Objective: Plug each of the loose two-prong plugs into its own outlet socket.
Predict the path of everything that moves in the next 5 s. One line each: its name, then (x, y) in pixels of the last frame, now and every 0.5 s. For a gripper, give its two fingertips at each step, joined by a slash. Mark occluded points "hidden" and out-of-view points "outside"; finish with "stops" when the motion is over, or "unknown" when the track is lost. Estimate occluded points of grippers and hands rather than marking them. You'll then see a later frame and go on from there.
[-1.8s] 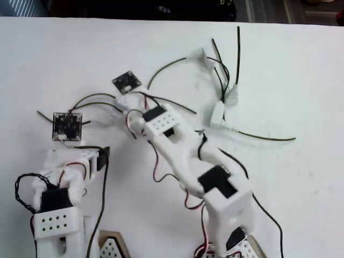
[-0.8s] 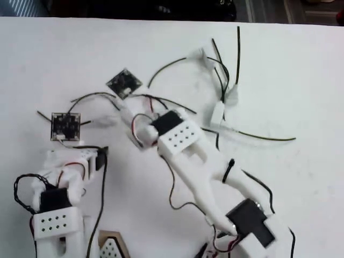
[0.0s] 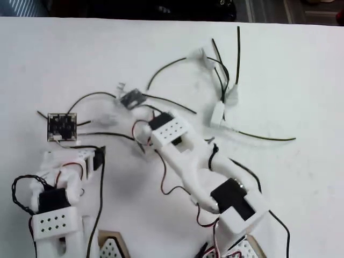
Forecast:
white two-prong plug with black cord: (130, 90) (130, 90) (130, 90) (130, 90) (130, 90) (132, 86) (142, 82) (180, 133) (203, 164) (210, 173) (210, 173)
left gripper: (105, 147)/(100, 149) (109, 146)/(104, 148) (114, 146)/(109, 148) (116, 151)/(110, 152) stops
right gripper: (145, 153)/(156, 140) (163, 138)/(176, 130) (166, 131)/(180, 123) (153, 111)/(165, 103) (153, 103)/(161, 96) (158, 99)/(163, 94) (166, 88)/(171, 85) (188, 105)/(194, 101) (204, 122)/(210, 118) (209, 142)/(217, 139) (204, 164)/(215, 159)

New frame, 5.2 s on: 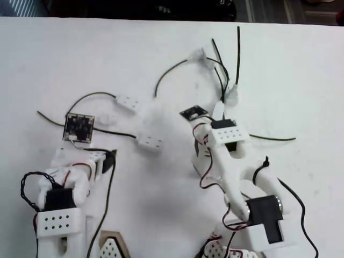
white two-prong plug with black cord: (210, 173) (210, 173) hidden (199, 102) (214, 128) (223, 136) (229, 138) (234, 138) (236, 134) hidden (214, 160)
right gripper: (202, 173)/(214, 167) (202, 175)/(213, 168) (183, 147)/(191, 140) (191, 103)/(202, 105) (207, 128)/(218, 127) (216, 139)/(225, 134) (224, 142)/(230, 133) (229, 144)/(234, 132) (233, 141)/(239, 128) (232, 139)/(240, 128) (213, 155)/(227, 147)

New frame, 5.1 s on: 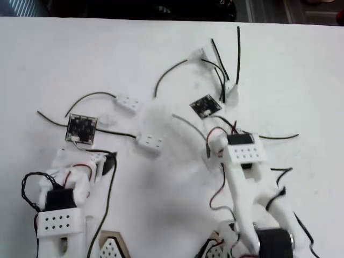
white two-prong plug with black cord: (214, 160) (215, 163) (217, 165) (219, 167) (218, 167) (214, 168) (212, 172) (212, 174) (209, 162) (190, 147) (156, 150)
left gripper: (117, 153)/(111, 154) (117, 153)/(111, 154) (117, 153)/(111, 154) (117, 153)/(111, 154) (117, 153)/(111, 154) (117, 153)/(111, 154) (117, 153)/(111, 154) (117, 153)/(111, 154) (117, 153)/(111, 154) (121, 147)/(116, 149) (132, 133)/(127, 135)
right gripper: (209, 159)/(224, 151) (210, 159)/(225, 153) (215, 167)/(229, 160) (218, 176)/(231, 167) (217, 173)/(228, 167) (212, 177)/(222, 168) (209, 181)/(219, 172) (208, 183)/(218, 173) (204, 167)/(214, 160) (185, 148)/(195, 143) (152, 154)/(161, 148)

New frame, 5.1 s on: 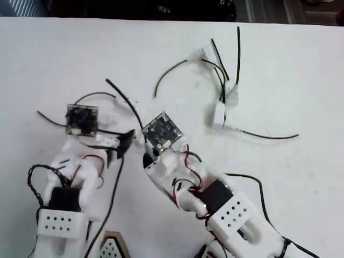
white two-prong plug with black cord: (149, 151) (150, 151) (185, 129) (201, 120) (202, 120) (202, 121) (202, 121) (202, 122) stops
left gripper: (134, 130)/(129, 132) (153, 147)/(147, 147) (135, 143)/(130, 139) (125, 143)/(122, 136) (126, 143)/(123, 134) (129, 141)/(128, 133) (128, 139)/(126, 131) (131, 140)/(128, 131) (134, 141)/(132, 130) (133, 143)/(133, 131) (133, 151)/(132, 134)
right gripper: (145, 155)/(154, 149) (147, 157)/(155, 152) (179, 129)/(190, 129) (194, 117)/(205, 119) (194, 117)/(206, 119) (194, 118)/(206, 120) stops

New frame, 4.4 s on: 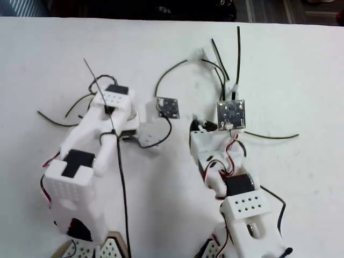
white two-prong plug with black cord: (202, 123) (200, 123) (199, 124) (199, 124) (202, 123) (203, 123) (203, 123) (203, 123) (200, 124) (183, 126) (166, 127)
left gripper: (133, 141)/(133, 130) (133, 149)/(132, 134) (135, 156)/(133, 137) (149, 156)/(141, 138) (163, 157)/(148, 139) (167, 143)/(150, 130) (163, 139)/(147, 126) (163, 144)/(147, 127) (164, 140)/(146, 124) (130, 135)/(120, 125) (105, 142)/(100, 138)
right gripper: (195, 120)/(206, 122) (193, 120)/(205, 122) (192, 120)/(204, 122) (192, 120)/(204, 122) (195, 120)/(206, 122) (196, 120)/(207, 121) (196, 120)/(207, 121) (196, 120)/(207, 121) (194, 122)/(205, 124) (177, 127)/(188, 126) (160, 129)/(170, 125)

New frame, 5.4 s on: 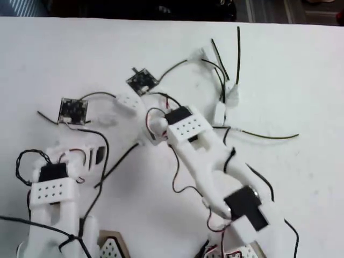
white outlet socket with black cord: (149, 134) (149, 134) (150, 134) (155, 130) (177, 108) (198, 94) (203, 91) hidden (203, 91) stops
white two-prong plug with black cord: (156, 129) (156, 128) (156, 130) (161, 126) (185, 105) (205, 90) (211, 86) hidden (211, 85) stops
left gripper: (105, 150)/(99, 148) (105, 150)/(99, 148) (105, 152)/(100, 149) (105, 151)/(99, 148) (105, 151)/(99, 148) (105, 151)/(99, 148) (105, 151)/(99, 148) (95, 148)/(90, 146) (72, 144)/(67, 143) stops
right gripper: (152, 133)/(161, 126) (152, 132)/(161, 125) (152, 133)/(161, 127) (157, 129)/(166, 123) (180, 107)/(191, 102) (200, 91)/(211, 88) (201, 83)/(217, 79) (176, 77)/(193, 71) (105, 119)/(117, 107) (96, 133)/(107, 118) (96, 130)/(106, 118)

